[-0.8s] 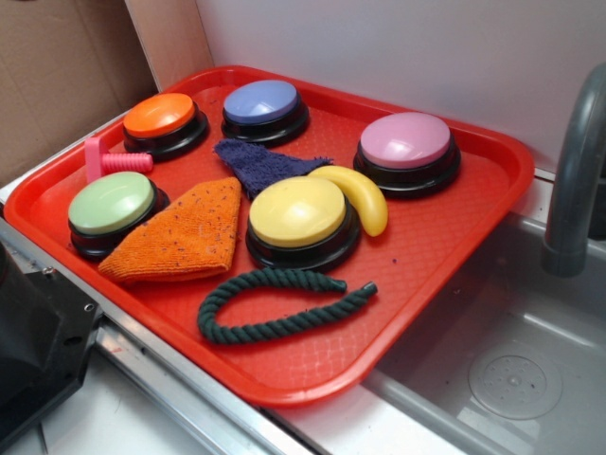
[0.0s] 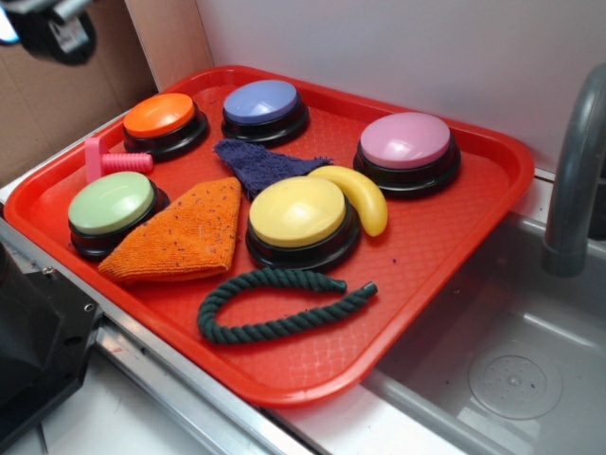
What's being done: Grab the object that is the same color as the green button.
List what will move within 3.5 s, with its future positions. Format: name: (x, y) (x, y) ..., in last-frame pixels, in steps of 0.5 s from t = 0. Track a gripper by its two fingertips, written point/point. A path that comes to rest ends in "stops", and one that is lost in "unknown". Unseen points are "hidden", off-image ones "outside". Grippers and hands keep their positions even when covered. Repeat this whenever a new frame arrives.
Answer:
dark green rope: (276, 307) (276, 307) (276, 307) (277, 307) (279, 308) (290, 310) (284, 296) (242, 246)
robot's right gripper: (32, 52)/(79, 67) (131, 163)/(189, 180) (206, 253)/(273, 273) (201, 309)/(272, 327) (218, 319)/(280, 330) (236, 319)/(264, 324) (233, 310)/(252, 315) (206, 207)/(223, 213)

